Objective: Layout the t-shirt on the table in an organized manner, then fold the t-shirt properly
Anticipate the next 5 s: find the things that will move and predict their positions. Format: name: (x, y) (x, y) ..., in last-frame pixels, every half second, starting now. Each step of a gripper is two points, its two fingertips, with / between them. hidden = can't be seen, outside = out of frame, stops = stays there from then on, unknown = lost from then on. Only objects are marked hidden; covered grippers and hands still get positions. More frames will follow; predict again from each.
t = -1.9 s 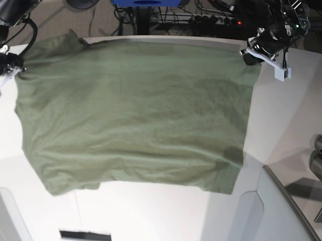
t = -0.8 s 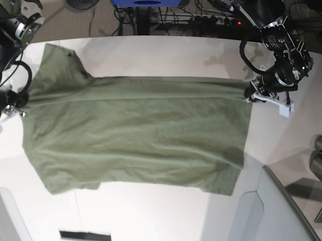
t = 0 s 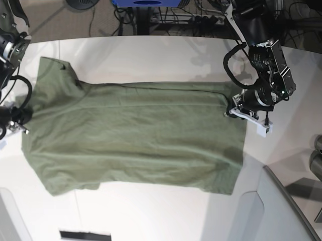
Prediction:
robot's left gripper: (233, 115)/(232, 115) (268, 120)/(250, 130) (285, 87)/(264, 90) (285, 76)/(264, 78) (283, 76)/(262, 78) (280, 72)/(260, 75) stops
robot's right gripper: (31, 121)/(30, 120) (8, 129)/outside (42, 87)/(31, 81) (46, 75)/(36, 68) (50, 74)/(41, 67) (41, 94)/(41, 94) (57, 140)/(57, 140) (71, 154)/(71, 154) (67, 163)/(67, 163) (64, 167)/(64, 167) (55, 173)/(47, 168)

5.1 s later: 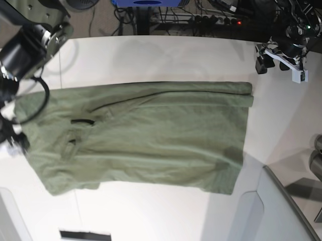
green t-shirt: (133, 135) (133, 135) (133, 135) (133, 135) (133, 135) (133, 135) (134, 134) (134, 134) (135, 139) (135, 146) (137, 128)
robot's left gripper: (281, 71)/(260, 74) (278, 70)/(258, 73) (278, 69)/(258, 72) (278, 73)/(258, 77) (261, 78)/(244, 85) (254, 86)/(242, 92) (248, 90)/(240, 94) (243, 90)/(242, 91) (254, 99)/(254, 99) (263, 121)/(262, 121) (266, 88)/(265, 88)
robot's right gripper: (31, 159)/(25, 152) (28, 105)/(20, 88) (24, 114)/(22, 96) (27, 108)/(26, 100) (33, 104)/(33, 104) (34, 104)/(34, 103) (33, 103)/(33, 103) (33, 103)/(33, 103) (24, 108)/(24, 108) (13, 131)/(12, 130) (19, 102)/(19, 101)

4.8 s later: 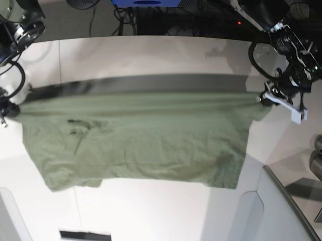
green t-shirt: (136, 138) (138, 113) (136, 106) (134, 101) (134, 98) stops
robot's left gripper: (267, 104)/(266, 104) (266, 75)/(265, 75) (256, 66)/(255, 66) (257, 66)/(256, 66) (256, 62)/(256, 62) (263, 60)/(250, 63) (291, 61)/(274, 67) (305, 85)/(288, 91) (297, 88)/(279, 90) stops
robot's right gripper: (16, 118)/(15, 118) (26, 86)/(25, 85) (24, 72)/(24, 72) (24, 69)/(24, 69) (24, 67)/(24, 67) (25, 73)/(21, 64) (11, 70)/(4, 55) (20, 133)/(6, 124) (36, 136)/(23, 128) (35, 139)/(22, 131) (42, 137)/(27, 131)

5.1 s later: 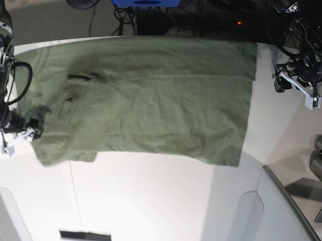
robot's left gripper: (296, 90)/(279, 91) (296, 89)/(278, 91) (296, 90)/(278, 91) (295, 89)/(277, 91) (291, 84)/(274, 86) stops
robot's right gripper: (42, 137)/(27, 131) (34, 136)/(33, 135) (31, 128)/(30, 128) (37, 108)/(35, 108) (26, 122)/(11, 118) (46, 141)/(32, 136) (44, 140)/(35, 137) (40, 138)/(39, 138) (41, 132)/(40, 132) (42, 132)/(31, 130) (44, 139)/(32, 138)

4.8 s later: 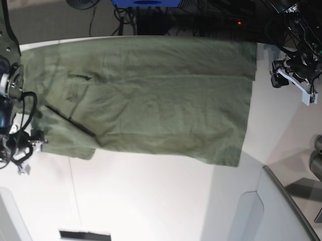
robot's left gripper: (292, 84)/(275, 86) (292, 84)/(275, 86) (292, 84)/(275, 86) (285, 108)/(267, 108) (250, 128)/(234, 129) (251, 125)/(250, 125) (252, 103)/(251, 103) (268, 106)/(250, 99) (278, 132)/(264, 132) (260, 134)/(247, 136) (254, 137)/(242, 139)
robot's right gripper: (45, 140)/(32, 140) (44, 139)/(31, 138) (37, 134)/(32, 133) (35, 134)/(35, 134) stops

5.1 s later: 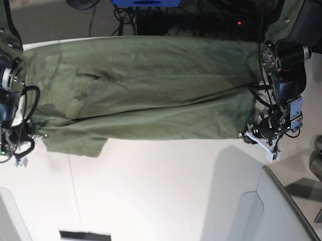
green t-shirt: (137, 90) (139, 93) (140, 95) (141, 98) (142, 101) (140, 94) (138, 88) (137, 85) (137, 81) stops
robot's left gripper: (252, 137)/(245, 139) (249, 140)/(248, 140) (260, 160)/(259, 160) (263, 166)/(262, 166) (264, 166)/(263, 166) (263, 148)/(262, 148) (259, 125)/(258, 125) (261, 112)/(260, 112) (267, 99)/(266, 98) (263, 91)/(262, 91) (264, 92)/(263, 92)
robot's right gripper: (36, 134)/(35, 134) (36, 137)/(35, 137) (31, 157)/(30, 157) (37, 161)/(37, 161) (39, 153)/(38, 153) (39, 148)/(38, 148) (35, 133)/(34, 134) (29, 126)/(28, 126) (35, 108)/(34, 108) (37, 102)/(37, 102) (34, 100)/(34, 101)

